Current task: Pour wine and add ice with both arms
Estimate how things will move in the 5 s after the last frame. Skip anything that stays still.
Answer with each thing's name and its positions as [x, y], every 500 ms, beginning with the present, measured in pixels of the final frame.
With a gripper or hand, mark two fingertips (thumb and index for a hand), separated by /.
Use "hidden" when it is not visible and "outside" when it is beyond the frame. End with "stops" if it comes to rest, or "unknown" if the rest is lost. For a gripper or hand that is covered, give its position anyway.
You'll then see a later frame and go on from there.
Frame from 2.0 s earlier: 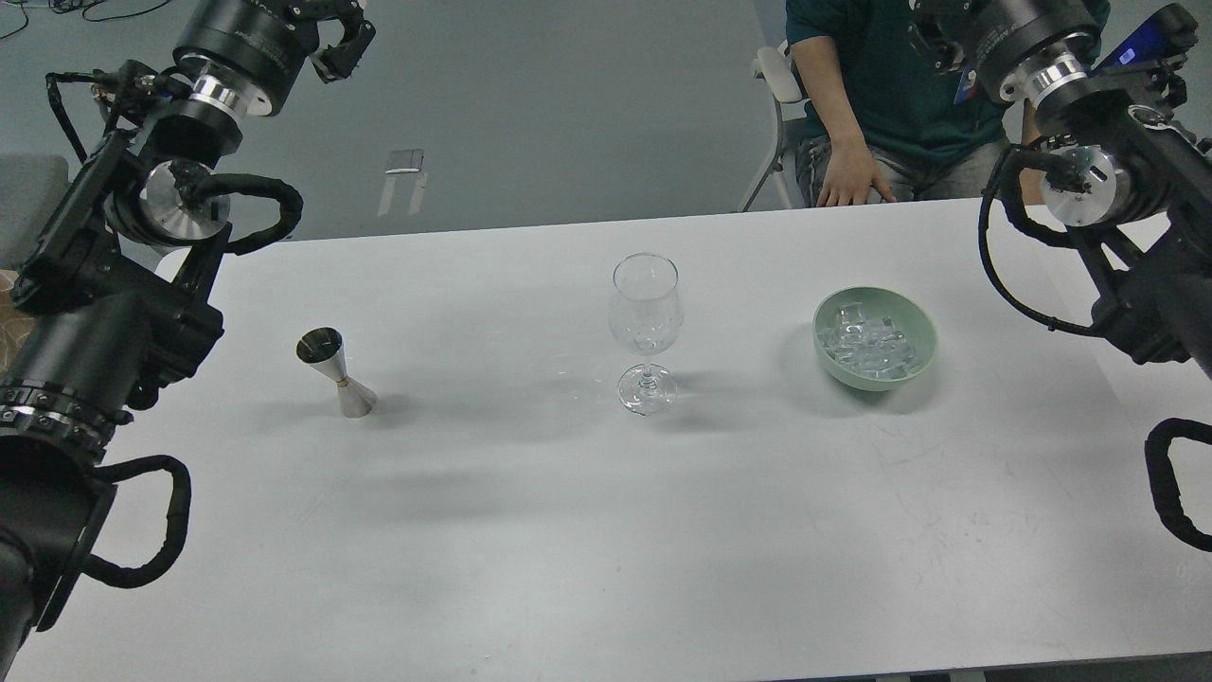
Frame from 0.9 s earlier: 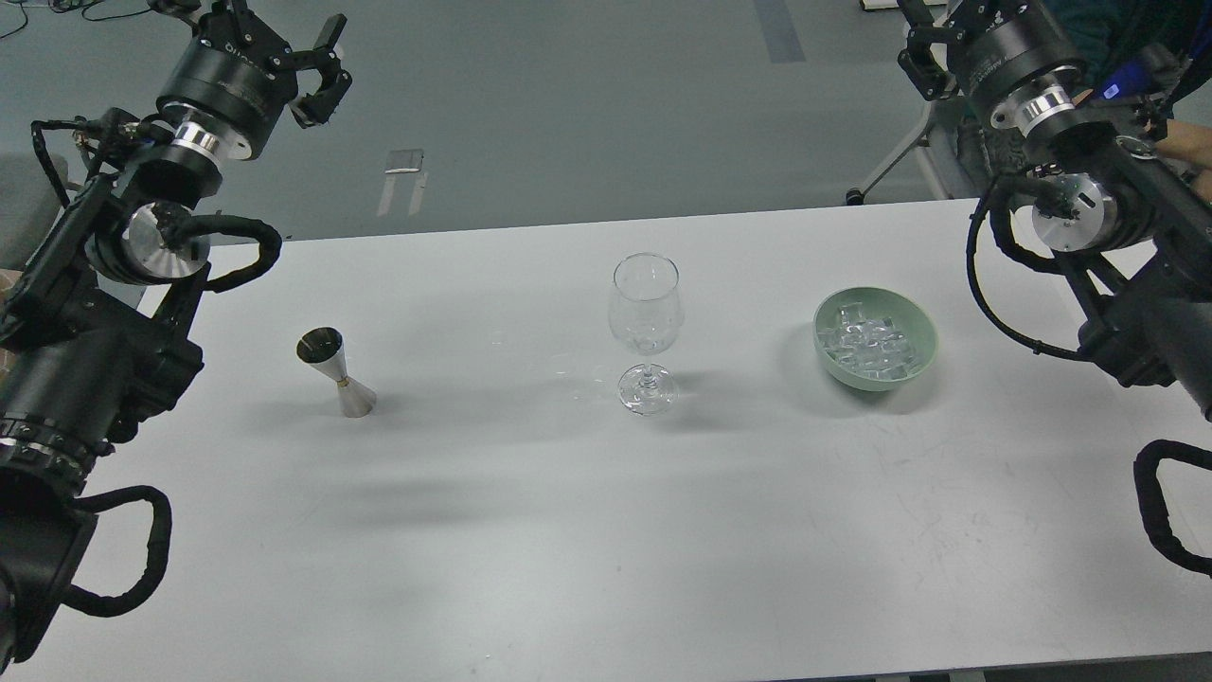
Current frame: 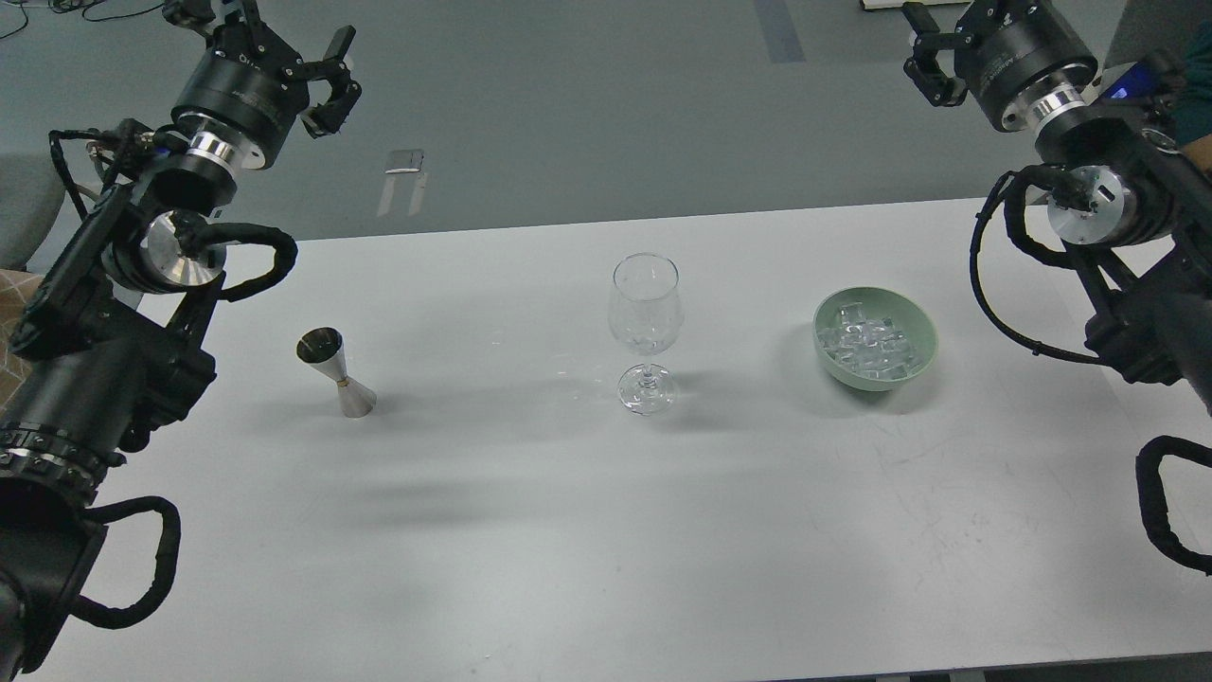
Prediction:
hand on the left: [350, 28]/[254, 0] [365, 45]/[265, 0] [375, 51]/[276, 0] [376, 82]/[292, 3] [323, 200]/[229, 132] [272, 372]/[164, 330] [328, 416]/[232, 385] [359, 418]/[270, 395] [370, 397]/[285, 374] [380, 376]/[301, 353] [382, 363]/[301, 349]
hand on the right: [907, 6]/[981, 0] [902, 11]/[977, 0] [903, 15]/[981, 0] [900, 21]/[979, 0] [903, 35]/[983, 0] [898, 58]/[979, 0] [899, 63]/[980, 0] [899, 69]/[980, 0] [898, 74]/[976, 1] stops
robot's left gripper: outside/[342, 26] outside/[359, 41] outside/[368, 47] outside/[377, 64] [194, 137]/[284, 202] [164, 337]/[264, 375] [253, 403]/[341, 427] [274, 399]/[356, 420] [292, 376]/[369, 398] [299, 355]/[375, 376] [314, 346]/[377, 364]
robot's right gripper: outside/[912, 5] outside/[905, 10] outside/[906, 16] outside/[905, 20] outside/[911, 37] outside/[901, 60] outside/[898, 63] outside/[903, 70] stops

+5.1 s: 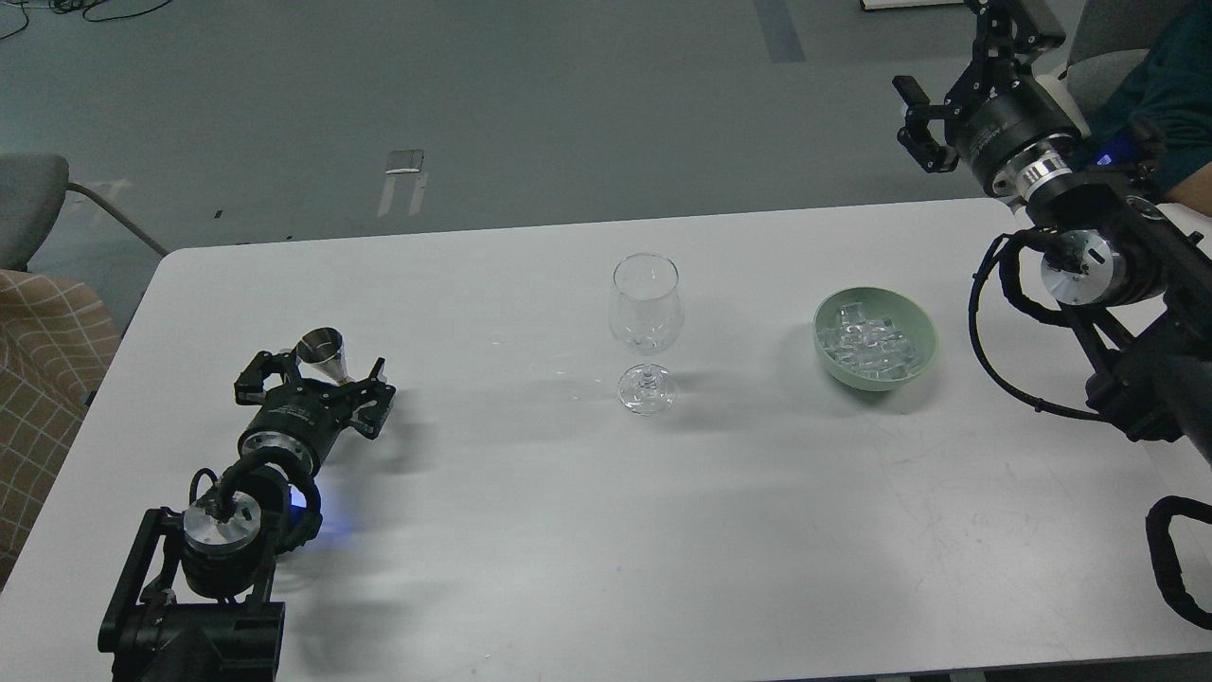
steel jigger: [337, 371] [334, 366] [335, 351] [334, 320] [367, 273] [401, 234] [460, 238] [493, 236] [536, 248] [554, 246] [556, 245]
hand on the left: [383, 360]/[301, 349] [359, 354]/[313, 359] [352, 360]/[316, 351] [353, 330]/[317, 322] [386, 288]/[350, 275] [418, 255]/[382, 239] [471, 260]/[439, 238] [503, 261]/[473, 238] [544, 274]/[518, 246] [562, 272]/[536, 242] [564, 269]/[540, 239]
hand on the right: [898, 80]/[970, 2] [896, 84]/[962, 0] [898, 87]/[960, 0] [899, 88]/[962, 2] [898, 94]/[958, 5] [894, 106]/[953, 17] [895, 108]/[952, 19] [892, 111]/[949, 23] [892, 116]/[949, 29] stops
robot's left gripper: [316, 342]/[370, 357] [335, 344]/[350, 348] [337, 344]/[337, 344] [338, 310]/[338, 310] [362, 255]/[362, 255] [410, 229]/[410, 229] [470, 236]/[470, 236] [510, 235]/[510, 235] [555, 244]/[555, 244] [577, 234]/[577, 234] [571, 240]/[571, 240]
robot's right gripper: outside/[902, 81] outside/[900, 85] [960, 3]/[902, 88] [962, 3]/[904, 88] [959, 11]/[902, 94] [954, 25]/[898, 107] [955, 27]/[899, 109] [950, 31]/[895, 113] [950, 37]/[895, 118] stops

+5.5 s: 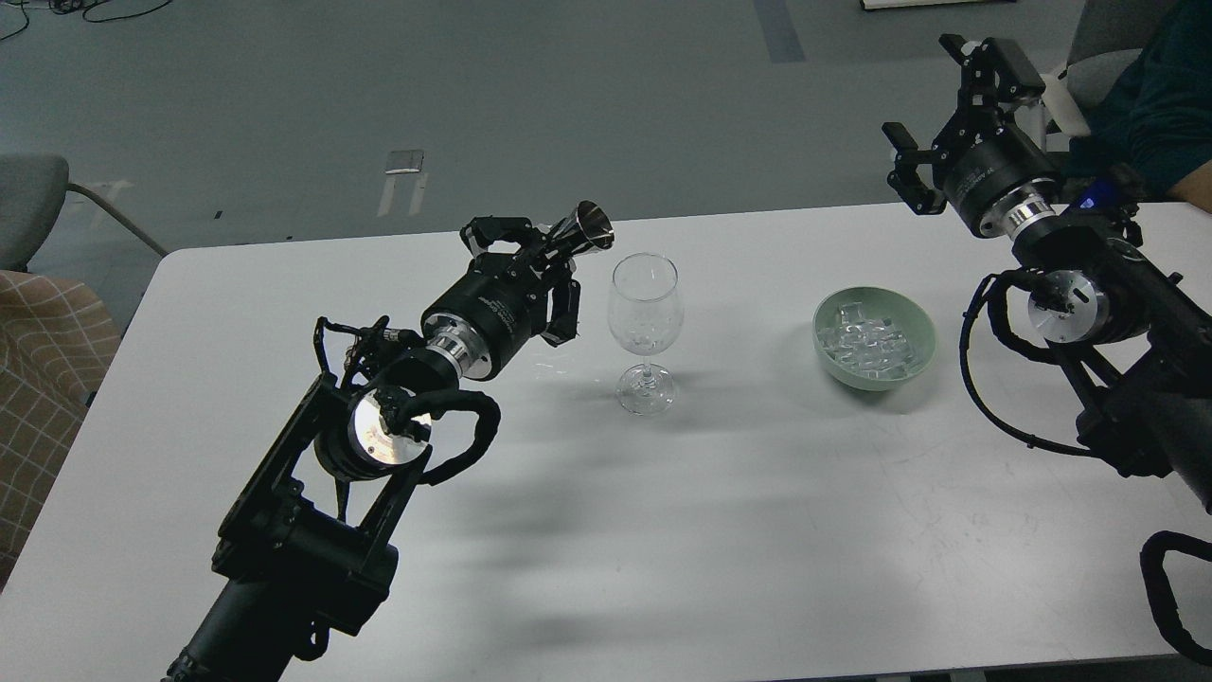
steel jigger: [559, 244] [568, 244] [579, 245] [584, 246] [579, 243] [589, 248] [591, 249] [589, 242] [590, 241] [567, 236] [439, 227]
hand on the left: [566, 267]/[543, 235] [572, 265]/[553, 234] [579, 266]/[564, 234] [583, 267]/[569, 234] [579, 264]/[566, 231] [585, 268]/[576, 233] [585, 269]/[581, 232] [582, 260]/[579, 224] [579, 258]/[582, 220] [558, 250]/[561, 215] [446, 245]/[425, 222]
robot's left gripper: [569, 232]/[569, 232] [567, 227]/[567, 227] [591, 233]/[591, 233] [586, 230]/[586, 230] [581, 226]/[581, 226] [591, 230]/[591, 230] [594, 231]/[594, 231] [590, 211]/[590, 211] [612, 214]/[612, 214] [581, 204]/[581, 204] [508, 138]/[508, 138]

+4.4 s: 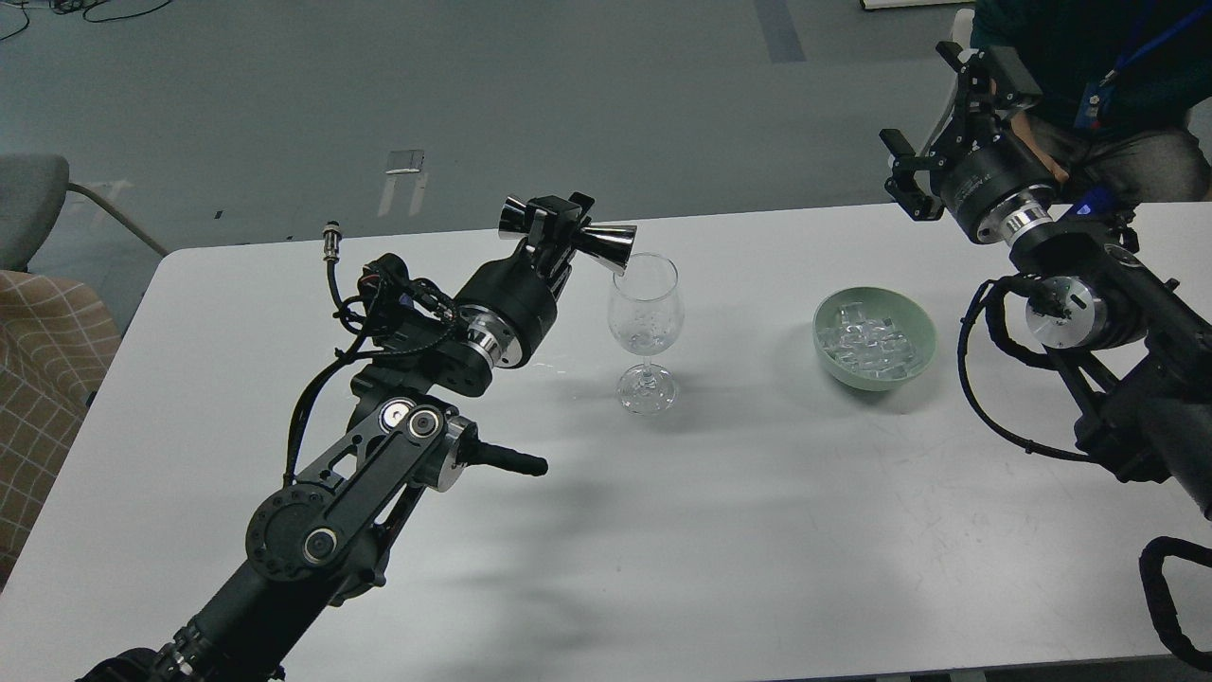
steel jigger: [581, 237] [453, 228] [330, 227] [309, 335] [310, 360] [309, 362] [308, 359] [306, 363] [305, 362] [303, 373] [303, 381]
hand on the left: [570, 250]/[576, 214] [458, 245]/[440, 221] [351, 247]/[311, 234] [330, 352]/[290, 341] [331, 373]/[292, 366] [330, 373]/[290, 365] [329, 372]/[289, 363] [327, 376]/[287, 369] [326, 373]/[285, 366] [327, 372]/[283, 369] [332, 362]/[273, 366]
hand on the right: [884, 133]/[939, 45] [883, 133]/[938, 46] [882, 133]/[937, 48] [875, 143]/[930, 56] [877, 152]/[932, 66] stops
robot's left gripper: [584, 206]/[584, 206] [532, 143]/[532, 143] [319, 240]/[319, 240] [308, 325]/[323, 329] [302, 348]/[326, 354] [289, 348]/[333, 359] [288, 346]/[335, 358] [308, 354]/[308, 354] [297, 348]/[319, 354] [294, 349]/[324, 357] [285, 351]/[330, 364]
robot's right gripper: [942, 53]/[888, 132] [942, 53]/[888, 132] [939, 55]/[886, 134] [931, 64]/[879, 142] [932, 75]/[881, 151] stops

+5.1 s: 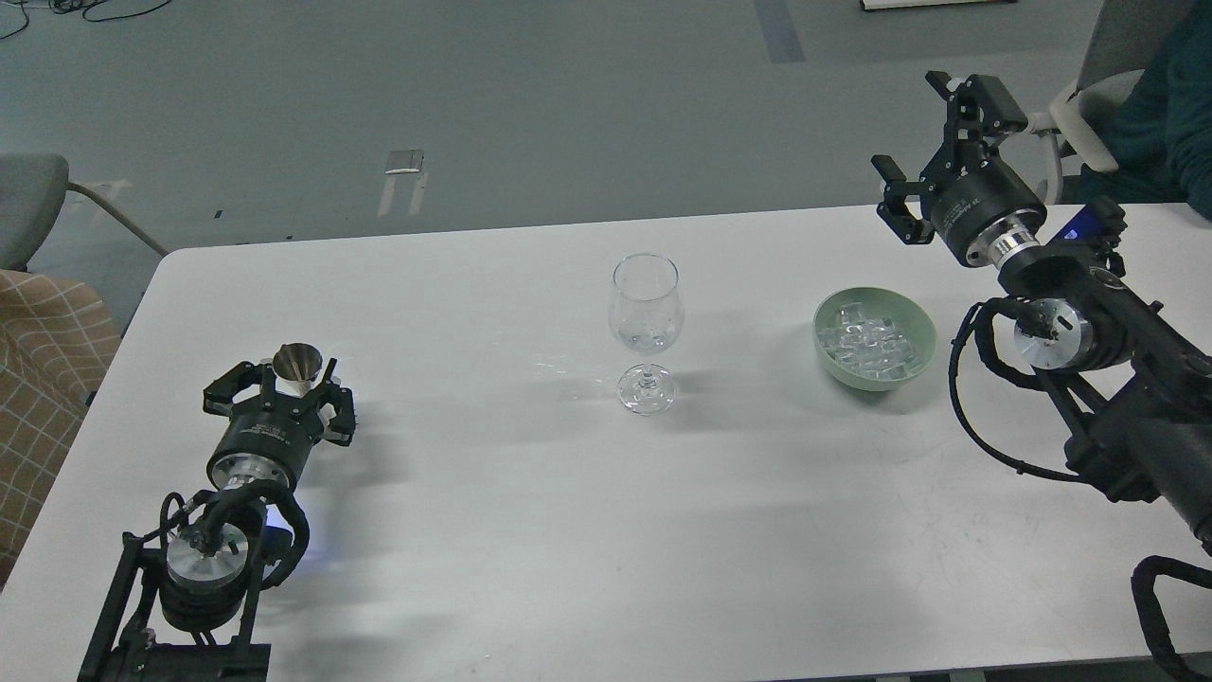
hand on the left: [333, 360]/[271, 366] [340, 362]/[268, 354] [346, 368]/[263, 350] [349, 378]/[253, 361] [337, 389]/[245, 373] [326, 400]/[237, 384] [277, 418]/[179, 408] [170, 422]/[55, 419] outside [160, 80]/[26, 0] [203, 89]/[92, 1]
hand on the right: [877, 157]/[930, 74] [876, 157]/[929, 74] [874, 157]/[928, 74] [873, 158]/[928, 74] [872, 160]/[926, 78] [871, 163]/[924, 81] [873, 162]/[928, 80] [876, 155]/[925, 71] [898, 140]/[922, 63] [986, 178]/[969, 144] [927, 310]/[908, 281]
robot's left gripper: [283, 351]/[330, 363] [271, 348]/[339, 366] [262, 351]/[343, 373] [261, 360]/[343, 381] [244, 372]/[326, 389] [238, 390]/[320, 403] [191, 410]/[280, 419] [14, 400]/[127, 407] outside outside/[147, 75] outside/[192, 83]
robot's right gripper: [931, 82]/[880, 158] [931, 82]/[879, 158] [930, 82]/[879, 158] [929, 82]/[878, 158] [928, 84]/[877, 160] [927, 89]/[876, 165] [928, 89]/[877, 164] [929, 79]/[877, 155] [922, 52]/[898, 131] [971, 149]/[1019, 175] [906, 300]/[974, 284]

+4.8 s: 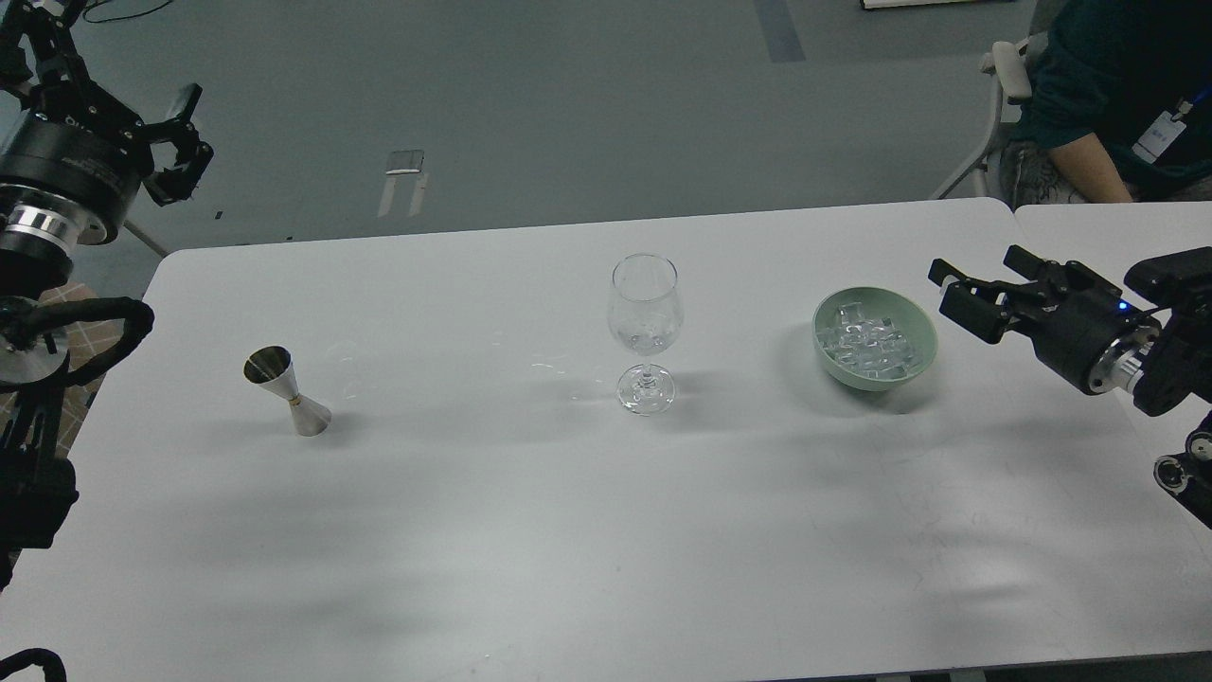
clear ice cube: [858, 335] [858, 335] [858, 335] [858, 335] [858, 335] [858, 336] [858, 337] [868, 294] [819, 240] [723, 240] [639, 249]
hand on the left: [197, 87]/[85, 0] [213, 92]/[103, 2] [220, 93]/[110, 2] [220, 94]/[110, 3] [220, 96]/[111, 5] [220, 96]/[112, 5] [220, 95]/[112, 2] [221, 95]/[112, 2] [230, 96]/[122, 4] [237, 98]/[131, 6] [241, 97]/[137, 6]
hand on the right: [953, 297]/[934, 267] [884, 331]/[865, 304] [858, 347]/[839, 324] [857, 349]/[841, 331] [859, 347]/[844, 330] [860, 347]/[846, 327] [862, 347]/[852, 326] [874, 303]/[861, 281] [828, 249]/[808, 227] [733, 248]/[710, 227] [647, 257]/[624, 236]
robot's left gripper: outside/[186, 83] [105, 4]/[204, 88] [108, 4]/[208, 88] [109, 7]/[208, 91] [110, 10]/[209, 93] [109, 8]/[208, 92] [109, 6]/[209, 90] [111, 6]/[210, 90] [120, 9]/[220, 92] [135, 14]/[231, 95] [134, 12]/[231, 94]
robot's right gripper: [933, 272]/[1002, 260] [861, 313]/[925, 297] [840, 331]/[901, 314] [842, 334]/[886, 322] [847, 334]/[884, 325] [846, 331]/[878, 323] [856, 332]/[865, 330] [865, 292]/[868, 291] [810, 223]/[813, 221] [674, 220]/[677, 216] [631, 241]/[634, 237]

